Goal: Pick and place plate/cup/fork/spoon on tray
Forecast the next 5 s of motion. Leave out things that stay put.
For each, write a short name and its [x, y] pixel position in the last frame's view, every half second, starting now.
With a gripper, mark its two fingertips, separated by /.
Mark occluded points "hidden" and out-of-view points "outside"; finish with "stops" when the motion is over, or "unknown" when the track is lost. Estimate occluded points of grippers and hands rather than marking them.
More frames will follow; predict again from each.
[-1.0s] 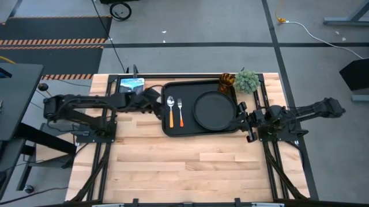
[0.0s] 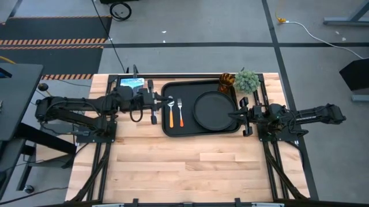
robot's left gripper: [173, 100]/[173, 100] [166, 112]/[166, 112] [140, 136]/[139, 136] [135, 143]/[134, 144] [137, 141]/[137, 142] stops

